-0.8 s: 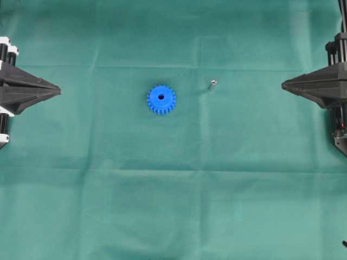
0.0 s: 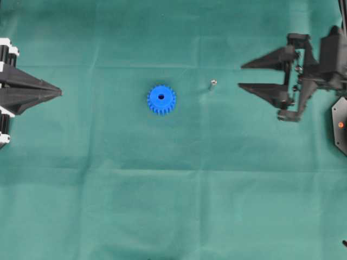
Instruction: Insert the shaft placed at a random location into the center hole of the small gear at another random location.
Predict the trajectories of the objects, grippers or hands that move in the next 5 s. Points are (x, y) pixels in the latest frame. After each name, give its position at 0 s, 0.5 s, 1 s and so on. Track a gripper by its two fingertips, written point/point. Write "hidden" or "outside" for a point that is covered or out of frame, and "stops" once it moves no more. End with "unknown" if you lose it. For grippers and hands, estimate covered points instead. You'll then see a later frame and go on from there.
small metal shaft: (213, 85) (213, 85) (213, 85) (213, 84) (211, 81) (199, 82) (187, 83) (173, 87) (161, 90) (161, 92) (161, 94)
robot's right gripper: (233, 88)/(237, 61) (209, 90)/(214, 62) (204, 91)/(209, 67) (206, 81)/(207, 77) (207, 74)/(208, 69) (210, 67)/(211, 63) (189, 78)/(190, 73) (156, 90)/(157, 85) (152, 90)/(152, 85) stops

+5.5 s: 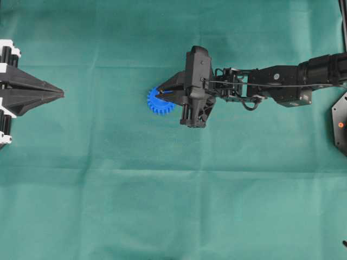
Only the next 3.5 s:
robot's right gripper: (153, 94)/(153, 89) (153, 96)/(153, 92) (153, 100)/(154, 87) (150, 104)/(153, 77) (150, 97)/(153, 69) (166, 96)/(169, 67) (207, 98)/(209, 67) (221, 98)/(223, 67)

